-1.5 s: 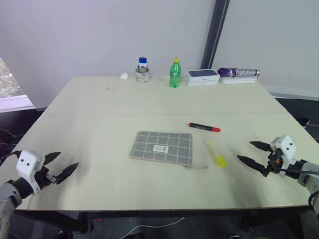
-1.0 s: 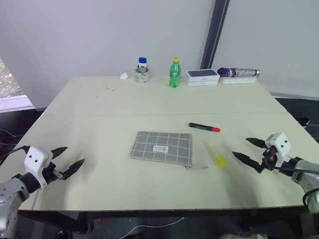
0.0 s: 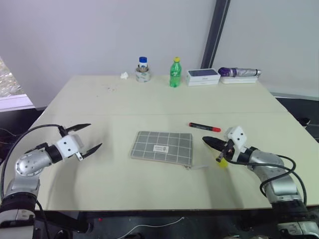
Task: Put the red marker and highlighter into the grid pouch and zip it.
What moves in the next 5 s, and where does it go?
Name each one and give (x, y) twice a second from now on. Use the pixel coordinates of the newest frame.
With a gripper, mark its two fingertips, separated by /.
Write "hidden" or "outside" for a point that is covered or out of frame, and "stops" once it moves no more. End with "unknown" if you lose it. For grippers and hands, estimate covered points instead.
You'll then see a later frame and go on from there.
grey grid pouch: (162, 148) (160, 148) (158, 148) (157, 147) (155, 145) (154, 137) (151, 133) (150, 131) (151, 132) (156, 132) (156, 133)
left gripper: (91, 124)/(102, 143) (108, 128)/(114, 148) (125, 132)/(126, 153) (136, 138)/(135, 156) (135, 146)/(134, 151) (132, 142)/(132, 147) (131, 140)/(130, 145) (130, 137)/(129, 143) (131, 137)/(131, 142) (137, 137)/(137, 143) (138, 138)/(137, 144)
right gripper: (203, 137)/(202, 138) (197, 139)/(196, 140) (191, 141)/(190, 142) (187, 141)/(186, 142) (190, 138)/(187, 142) (198, 126)/(186, 140) (189, 134)/(175, 146) (179, 134)/(170, 140) (167, 139)/(164, 141) (149, 144)/(147, 147) (146, 144)/(142, 153)

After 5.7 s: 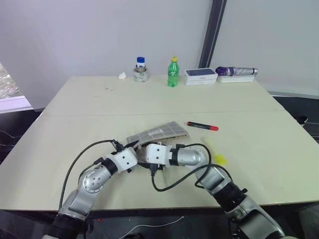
grey grid pouch: (158, 134) (153, 135) (150, 138) (150, 138) (152, 135) (155, 132) (154, 133) (153, 134) (156, 137) (156, 143) (155, 141)
yellow highlighter: (214, 152) (214, 152) (213, 151) (207, 148) (194, 147) (180, 147) (180, 147) (181, 146) (173, 147) (161, 150) hidden
left gripper: (139, 140)/(139, 145) (134, 141)/(134, 146) (131, 144)/(132, 149) (132, 143)/(133, 148) (135, 143)/(135, 149) (138, 143)/(138, 149) (137, 140)/(136, 145) (135, 139)/(135, 144) (139, 142)/(138, 147) (141, 148)/(139, 153) (138, 145)/(136, 149)
right gripper: (141, 145)/(136, 163) (182, 144)/(172, 161) (213, 143)/(198, 151) (215, 153)/(207, 155) (201, 150)/(194, 154) (187, 147)/(181, 154) (186, 147)/(181, 154) (188, 146)/(182, 153) (178, 145)/(174, 152) (165, 146)/(163, 154) (171, 148)/(167, 163)

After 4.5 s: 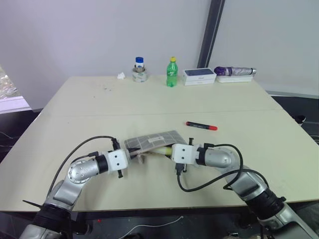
grey grid pouch: (156, 143) (155, 141) (154, 139) (153, 137) (157, 139) (158, 138) (160, 138) (167, 137) (162, 142) (165, 147) (169, 148)
black marker with red cap: (202, 126) (202, 126) (202, 126) (202, 126) (201, 126) (197, 128) (184, 145) (181, 144) (169, 149) (170, 153) (173, 151)
left gripper: (141, 148)/(139, 153) (138, 145)/(136, 149) (134, 141)/(133, 145) (134, 139)/(133, 144) (137, 141)/(137, 146) (138, 141)/(137, 146) (141, 140)/(140, 145) (147, 140)/(146, 145) (147, 148)/(145, 152) (149, 148)/(148, 153) (152, 146)/(150, 151)
right gripper: (165, 146)/(163, 154) (171, 148)/(167, 163) (176, 150)/(171, 172) (204, 124)/(191, 137) (207, 122)/(197, 130) (202, 128)/(197, 133) (190, 147)/(187, 151) (184, 143)/(182, 149) (167, 147)/(167, 151) (169, 150)/(170, 166) (173, 147)/(173, 173)

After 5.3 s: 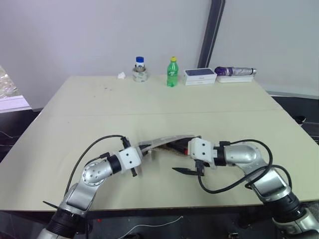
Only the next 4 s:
grey grid pouch: (169, 145) (168, 146) (174, 140) (177, 137) (174, 136) (167, 135) (163, 136) (163, 139) (162, 142)
black marker with red cap: (175, 147) (179, 149) (184, 143) (187, 140) (184, 140) (179, 139) hidden hidden hidden
left gripper: (152, 145)/(150, 150) (150, 142)/(149, 147) (157, 139)/(156, 144) (161, 137)/(161, 142) (158, 138)/(158, 142) (151, 138)/(150, 143) (139, 139)/(141, 144) (122, 140)/(130, 149) (105, 141)/(119, 153)
right gripper: (172, 142)/(172, 168) (175, 144)/(173, 172) (167, 144)/(159, 163) (162, 146)/(152, 156) (168, 148)/(167, 150) (189, 147)/(188, 148) (204, 143)/(201, 146) (208, 141)/(201, 150) (212, 139)/(202, 153)

